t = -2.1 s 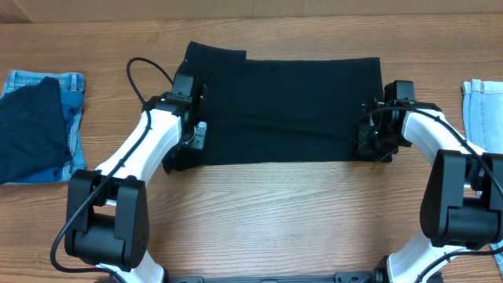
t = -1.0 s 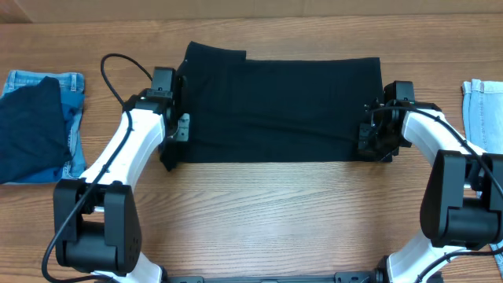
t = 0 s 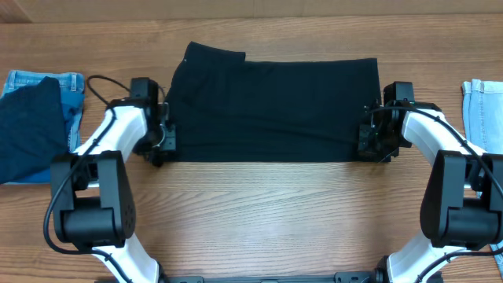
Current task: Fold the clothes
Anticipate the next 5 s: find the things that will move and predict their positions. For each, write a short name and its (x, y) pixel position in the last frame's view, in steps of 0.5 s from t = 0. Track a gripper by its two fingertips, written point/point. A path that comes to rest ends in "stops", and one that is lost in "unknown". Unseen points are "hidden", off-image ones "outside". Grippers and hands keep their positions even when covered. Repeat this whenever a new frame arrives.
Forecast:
black T-shirt: (272, 108) (271, 111) (270, 115) (270, 117) (270, 117) (270, 117) (270, 117) (270, 117) (269, 118) (269, 120) (270, 127)
robot's left gripper: (163, 150)/(163, 150) (164, 172)/(164, 172) (152, 79)/(173, 79) (177, 62)/(193, 59) (171, 53)/(188, 50) (191, 59)/(191, 59) (190, 64)/(190, 64) (190, 64)/(190, 64) (189, 57)/(189, 56) (185, 64)/(185, 64) (184, 82)/(184, 82)
robot's right gripper: (358, 151)/(363, 152) (355, 151)/(363, 153) (362, 64)/(401, 68) (357, 51)/(384, 58) (348, 62)/(373, 69) (349, 63)/(372, 70) (351, 58)/(375, 64) (361, 62)/(363, 62) (368, 60)/(368, 60) (376, 87)/(376, 87) (387, 84)/(387, 84)

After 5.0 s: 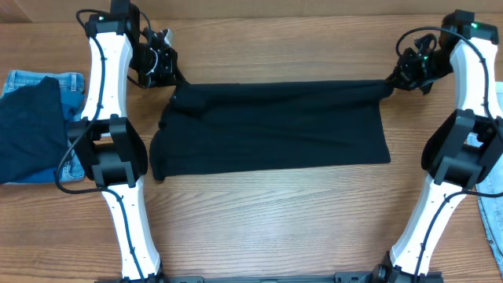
black T-shirt: (270, 127) (270, 128) (267, 124) (266, 127) (264, 133) (266, 138) stops
robot's left gripper: (184, 82)/(184, 82) (173, 83)/(173, 83) (165, 77)/(165, 77) (163, 85)/(163, 85) (159, 95)/(159, 95) (169, 123)/(169, 123) stops
robot's right gripper: (387, 84)/(387, 84) (393, 94)/(395, 95) (375, 74)/(375, 74) (371, 70)/(371, 70) (366, 97)/(368, 97) (366, 102)/(380, 101) (339, 89)/(350, 89) (313, 121)/(324, 119) (329, 122)/(340, 121) (361, 120)/(374, 121) (361, 92)/(373, 93)

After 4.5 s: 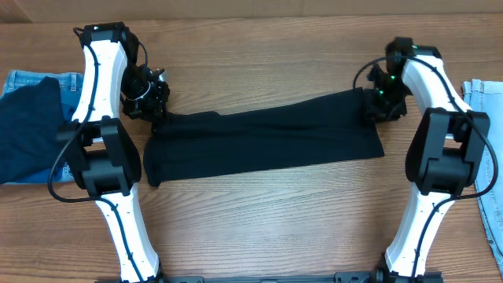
robot's left gripper: (169, 123)/(169, 123) (169, 123)/(169, 123) (169, 123)/(169, 123) (161, 126)/(178, 122) (164, 108)/(180, 105) (182, 121)/(182, 121) (159, 126)/(171, 121) (172, 118)/(175, 117) (196, 123)/(196, 123) (177, 115)/(189, 120) (184, 128)/(184, 129)
robot's right gripper: (361, 120)/(374, 121) (361, 92)/(373, 93) (255, 120)/(265, 115) (256, 127)/(267, 123) (257, 140)/(271, 135) stops

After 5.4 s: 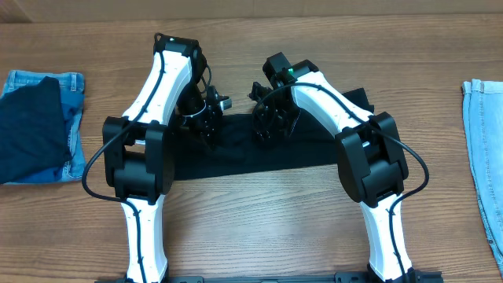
black T-shirt: (266, 138) (268, 140) (268, 140) (269, 141) (270, 142) (274, 144) (276, 143) (273, 137) (268, 130) (265, 126) (264, 126)
robot's left gripper: (212, 147)/(214, 147) (190, 147)/(196, 148) (201, 130)/(203, 130) (218, 142)/(222, 143) (183, 131)/(191, 131) (190, 132)/(200, 132) (190, 126)/(198, 126) (184, 121)/(191, 119) (162, 103)/(173, 100) (154, 98)/(165, 95) (154, 99)/(165, 97)
robot's right gripper: (257, 140)/(273, 136) (260, 140)/(276, 136) (259, 139)/(276, 135) (259, 140)/(276, 136) (268, 125)/(287, 120) (332, 106)/(353, 109) (344, 121)/(365, 128) (349, 120)/(370, 128) (340, 92)/(372, 101) (369, 123)/(398, 136) (344, 119)/(360, 126)

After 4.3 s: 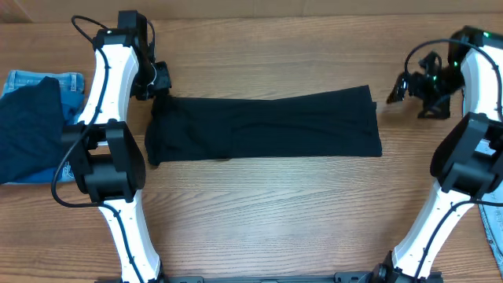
black T-shirt: (265, 127) (264, 126) (263, 126) (264, 126) (270, 126) (277, 126) (264, 127) (252, 127) (243, 128) stops
robot's right gripper: (387, 102)/(419, 117) (344, 121)/(369, 131) (345, 117)/(361, 126) (355, 121)/(362, 125) (393, 116)/(394, 116) (347, 113)/(347, 113) (294, 117)/(296, 117) (273, 122)/(275, 121) (260, 125)/(274, 120) (266, 99)/(284, 94) (252, 115)/(271, 111)

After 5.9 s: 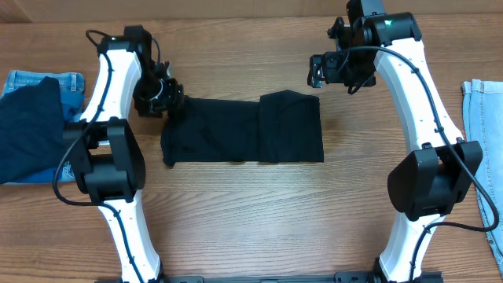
black T-shirt: (243, 129) (219, 130) (172, 120) (195, 115) (204, 113) (202, 112) (201, 112) (205, 112) (209, 111) stops
robot's left gripper: (163, 117)/(186, 113) (171, 133)/(172, 133) (96, 102)/(96, 102) (189, 93)/(191, 93) (196, 94)/(207, 95) (161, 86)/(171, 85) (116, 88)/(132, 82) (117, 88)/(134, 82) stops
robot's right gripper: (308, 83)/(344, 83) (308, 86)/(344, 86) (308, 87)/(344, 87) (308, 89)/(345, 89) (309, 89)/(345, 90) (257, 98)/(288, 90) (197, 128)/(221, 114) (224, 126)/(231, 123) (234, 104)/(251, 98) (210, 108)/(229, 98) (210, 100)/(222, 95)

